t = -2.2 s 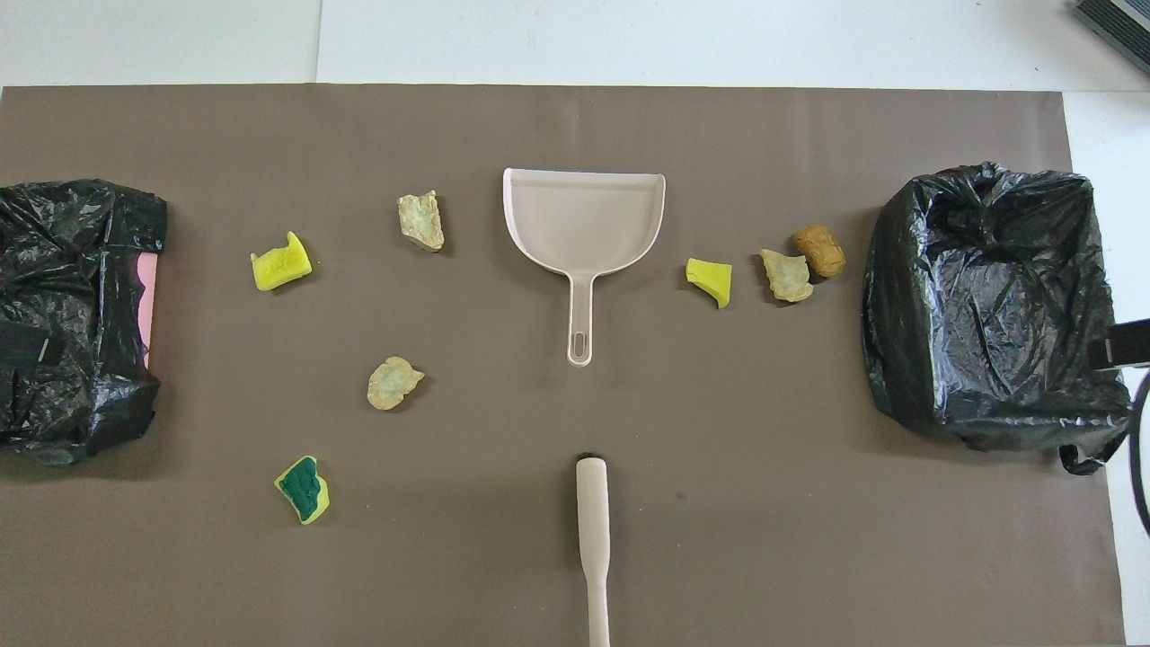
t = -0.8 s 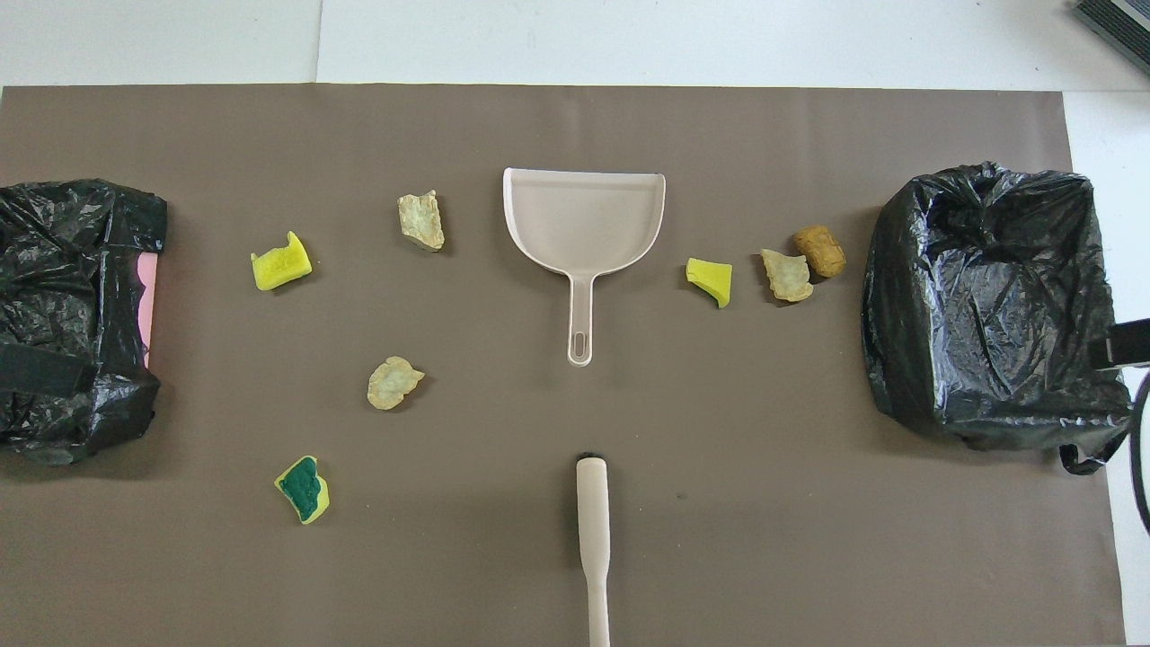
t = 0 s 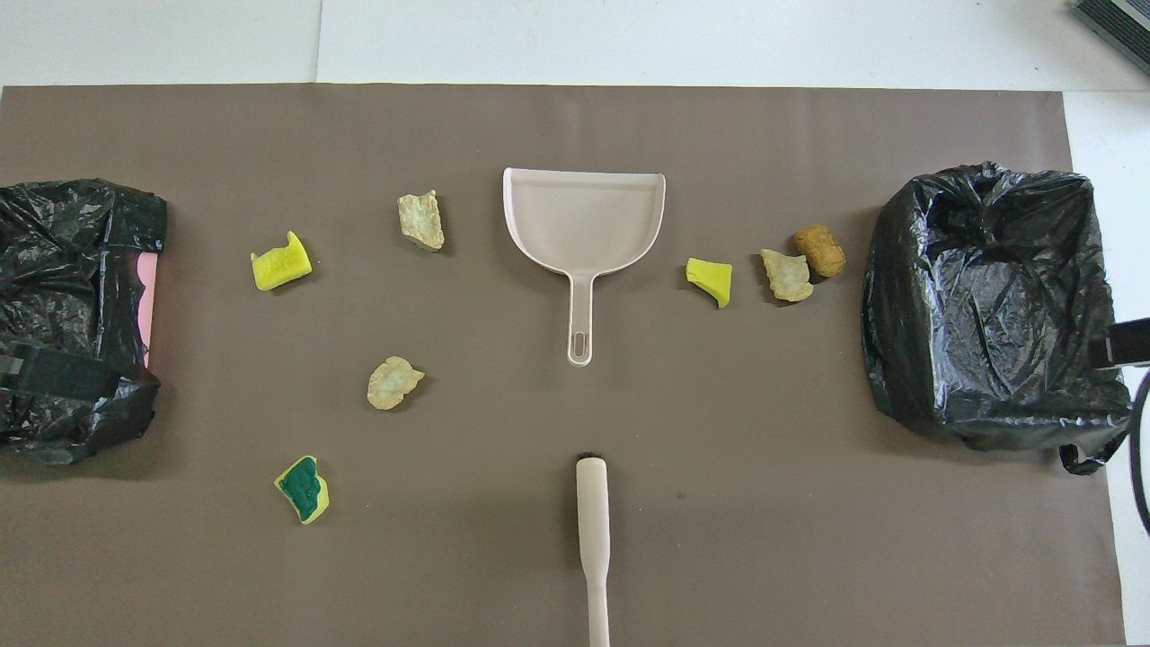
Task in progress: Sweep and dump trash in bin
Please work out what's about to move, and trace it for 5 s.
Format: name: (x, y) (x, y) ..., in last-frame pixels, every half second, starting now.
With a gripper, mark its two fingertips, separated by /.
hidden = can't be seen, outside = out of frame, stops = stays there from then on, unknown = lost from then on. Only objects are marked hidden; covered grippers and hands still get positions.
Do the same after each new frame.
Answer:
beige dustpan: (582, 230) (582, 230) (582, 230) (582, 230) (582, 230) (582, 230) (582, 230) (582, 230) (582, 230) (582, 230) (605, 225)
beige hand brush: (595, 554) (595, 554) (595, 554) (595, 554) (595, 554) (595, 554) (595, 554) (595, 554) (592, 555) (579, 557) (572, 566)
robot's left gripper: (103, 381)/outside (251, 428)/(146, 404) (457, 524)/(364, 502) (574, 607)/(484, 587) (634, 613)/(556, 600) (634, 624)/(562, 616) (635, 627)/(567, 624) (620, 620)/(586, 619) (591, 627)/(584, 627) (601, 624)/(564, 624) (601, 623)/(559, 623)
robot's right gripper: outside/(1101, 352) outside/(1102, 351) outside/(1105, 354) (1095, 354)/(996, 359) (900, 295)/(814, 305) (793, 281)/(711, 285) (686, 274)/(610, 278) (615, 288)/(544, 293) (614, 309)/(548, 313) (597, 319)/(563, 322) (625, 313)/(601, 315)

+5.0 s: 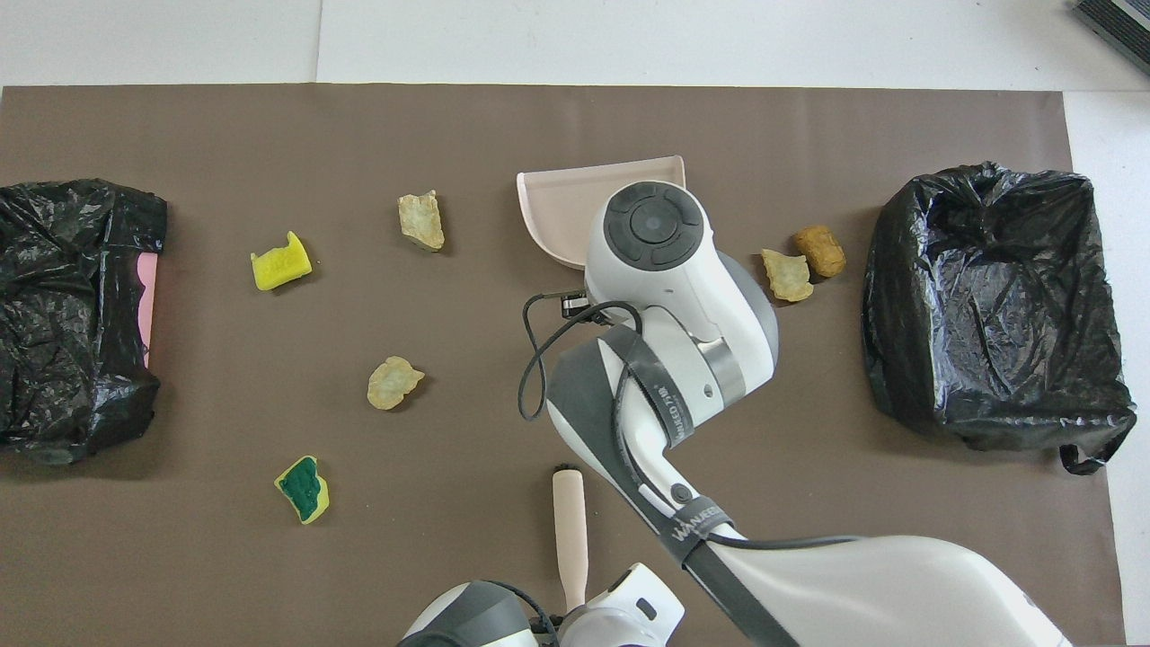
beige dustpan: (606, 225) (717, 219) (700, 273) (666, 328) (631, 367) (599, 394) (586, 394) (578, 379) (561, 367) (550, 365) (550, 365)
beige hand brush: (571, 566) (573, 568) (542, 538) (437, 422) (318, 347) (222, 298) (230, 315) (270, 365) (368, 422) (387, 445) (336, 506)
yellow sponge piece: (280, 264) (280, 264) (280, 264) (280, 264) (280, 264) (281, 264) (288, 267) (332, 290) (426, 336) (442, 349) (439, 346)
bread piece with striped crust: (394, 383) (394, 383) (394, 383) hidden hidden (394, 383) (394, 383) (397, 384) (417, 390) (440, 404) (434, 400)
robot's left gripper: (602, 623)/(558, 623) (585, 623)/(566, 623) (560, 589)/(540, 591) (461, 462)/(440, 467) (333, 373)/(311, 377) (220, 339)/(198, 341) (229, 353)/(210, 351) (266, 406)/(247, 402) (371, 466)/(353, 461) (397, 487)/(377, 486) (336, 533)/(313, 537)
robot's right gripper: (628, 311)/(604, 313) (762, 312)/(734, 315) (790, 350)/(767, 365) (800, 340)/(795, 366) (732, 351)/(734, 376) (715, 363)/(718, 388) (689, 366)/(693, 391) (689, 371)/(687, 395) (669, 373)/(664, 396) stops

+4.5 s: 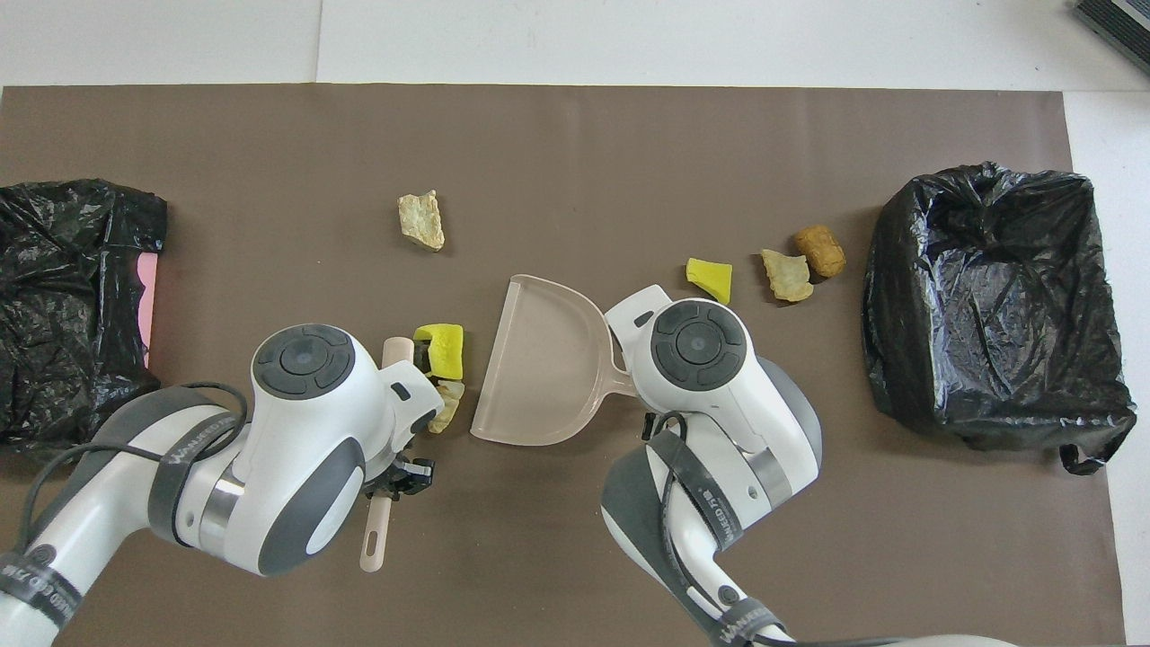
beige hand brush: (386, 446) (335, 507) (295, 557) (299, 552) (343, 493) (428, 445) (484, 448) (487, 430) (403, 306) (361, 226) (368, 241)
yellow sponge piece: (442, 349) (439, 346) (437, 343) (437, 341) (442, 336) (461, 314) stops
green and yellow sponge piece: hidden hidden hidden (311, 479) (349, 436) (439, 380) (514, 377) (544, 375) stops
bread piece with striped crust: (440, 404) (434, 400) (428, 396) (424, 394) (433, 389) (478, 366) (524, 345) (539, 334) stops
robot's left gripper: (396, 488)/(376, 487) (335, 534)/(313, 539) (318, 599)/(297, 610) (325, 590)/(307, 603) (374, 525)/(357, 537) (463, 473)/(446, 482) (513, 488)/(495, 491) (503, 477)/(484, 478) (415, 351)/(396, 351) (359, 261)/(339, 258) (352, 280)/(335, 272)

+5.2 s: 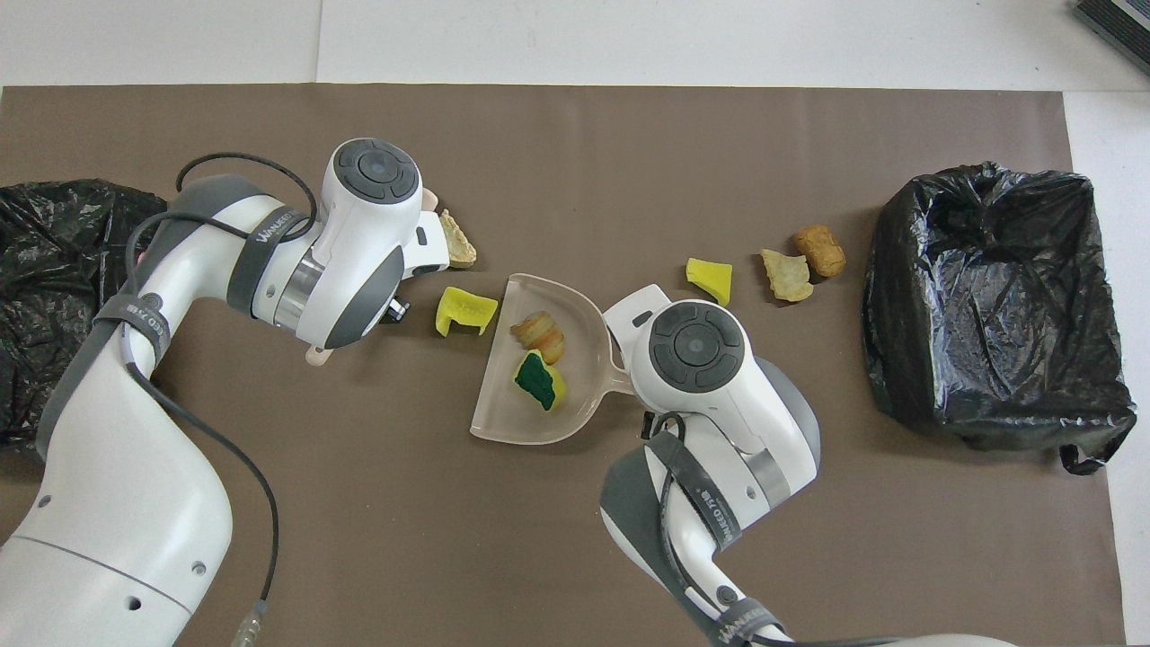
beige dustpan: (550, 365) (550, 365) (550, 365) (554, 362) (594, 353) (689, 334) (822, 319) (972, 319) (1096, 315) (1132, 312) (1128, 306)
beige hand brush: (379, 271) (437, 366) (457, 389) (454, 387) (447, 388) (472, 436) (514, 507) (538, 549) (548, 566) stops
yellow sponge piece: (465, 311) (505, 367) (516, 379) (514, 375) (546, 368) (633, 349) (759, 333) (905, 330) (1020, 330) (1016, 323) (998, 323)
green and yellow sponge piece: (539, 379) (550, 394) (555, 399) (557, 396) (596, 389) (687, 374) (814, 364) (960, 366) (1082, 359) (1049, 361) (988, 368)
pale bread chunk: (453, 241) (523, 301) (547, 317) (551, 314) (588, 306) (681, 282) (812, 263) (960, 261) (1083, 259) (1060, 264) (962, 251)
bread piece with striped crust: (537, 334) (566, 354) (579, 361) (585, 359) (625, 350) (719, 332) (850, 320) (998, 321) hidden (1015, 336) (1030, 361)
robot's left gripper: (359, 309)/(343, 299) (419, 409)/(404, 398) (457, 437)/(440, 428) (450, 434)/(431, 429) (448, 432)/(428, 429) (470, 458)/(450, 458) (529, 589)/(510, 588) (559, 623)/(539, 623) (559, 621)/(540, 622) (579, 618)/(523, 620) (548, 480)/(471, 472)
robot's right gripper: (660, 374)/(655, 397) (660, 374)/(655, 397) (660, 374)/(655, 397) (660, 373)/(655, 396) (697, 356)/(693, 380) (812, 340)/(808, 367) (961, 323)/(955, 352) (1127, 332)/(1121, 361) outside outside outside

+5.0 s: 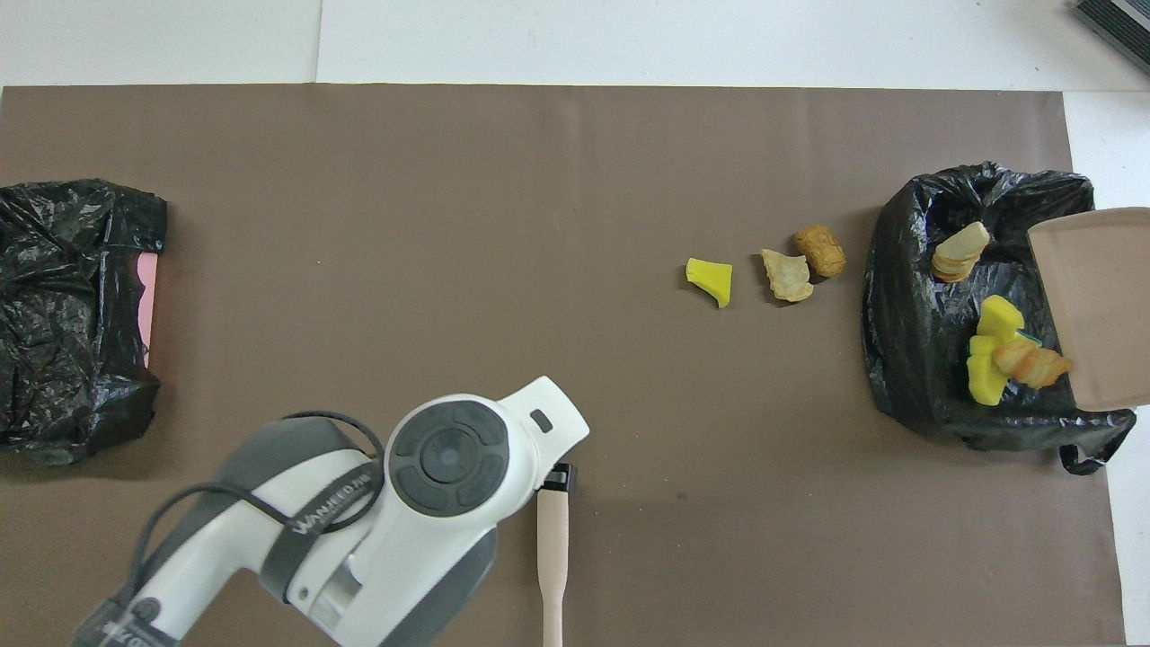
beige dustpan: (1128, 306) (1068, 299) (1008, 293) (789, 278) (622, 254) (546, 234) stops
yellow sponge piece: (999, 323) hidden hidden hidden (1033, 327) stops
bread piece with striped crust: (1031, 363) (1039, 374) (1047, 384) hidden (1048, 385) stops
robot's left gripper: (544, 472)/(467, 464) (348, 358)/(253, 337) (153, 350)/(42, 320) (79, 347)/outside (76, 352)/outside (76, 353)/outside (153, 334)/(41, 314) (343, 287)/(247, 282) (349, 268)/(254, 265) (420, 247)/(336, 245) (555, 276)/(484, 276)
robot's right gripper: outside outside outside (910, 354)/(886, 376) (626, 343)/(600, 345) (546, 323)/(522, 321) (545, 326)/(522, 324) (560, 326)/(512, 323) (642, 338)/(568, 333) (625, 502)/(543, 506) (590, 634)/(517, 637)

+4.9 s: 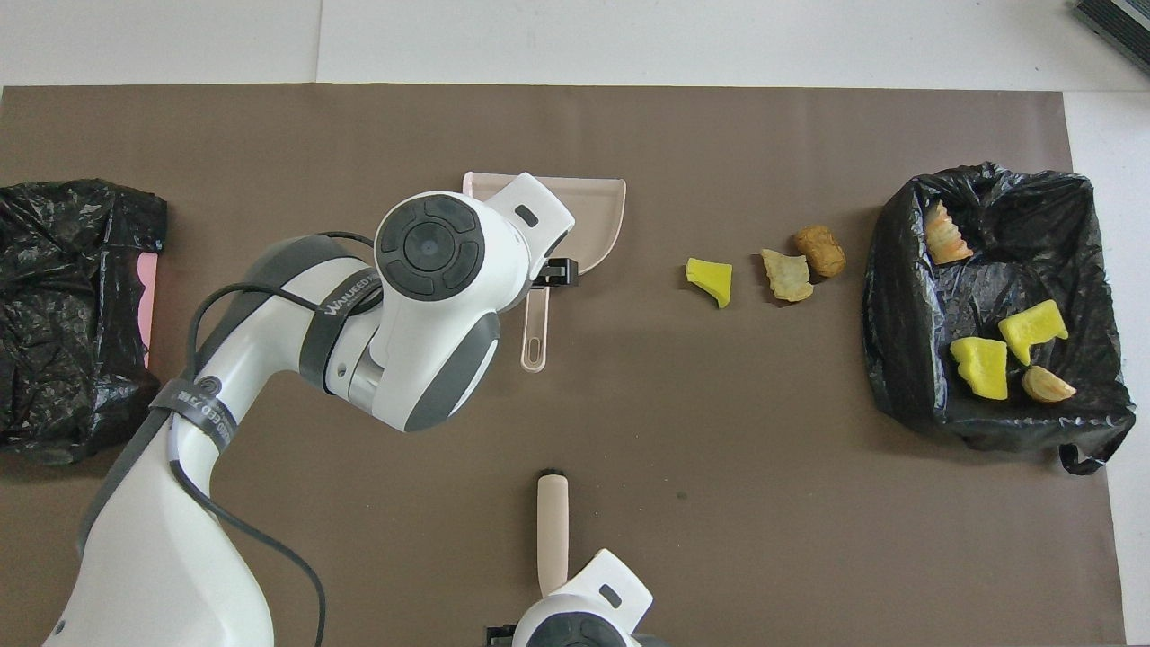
beige dustpan: (543, 235) (543, 235) (543, 235) (537, 232) (523, 229) (516, 258) (517, 298) (532, 315) (540, 327) (532, 336) (541, 324)
beige hand brush: (553, 568) (553, 568) (553, 568) (558, 566) (617, 545) (700, 466) (764, 381) hidden hidden (845, 288) hidden
robot's left gripper: (552, 275)/(481, 275) (554, 282)/(487, 280) (559, 295)/(495, 292) (547, 299)/(509, 297) (531, 292)/(509, 289) (464, 309)/(444, 295) (453, 324)/(445, 302) (464, 340)/(459, 317) (466, 348)/(461, 326) stops
robot's right gripper: (593, 627)/(519, 630) (581, 637)/(512, 639) (580, 630)/(516, 632) (568, 613)/(549, 613) (612, 599)/(592, 598) (720, 513)/(700, 512) (782, 403)/(761, 403) (848, 337)/(827, 339) (880, 323)/(860, 327) (883, 313)/(863, 319) (826, 330)/(807, 334)

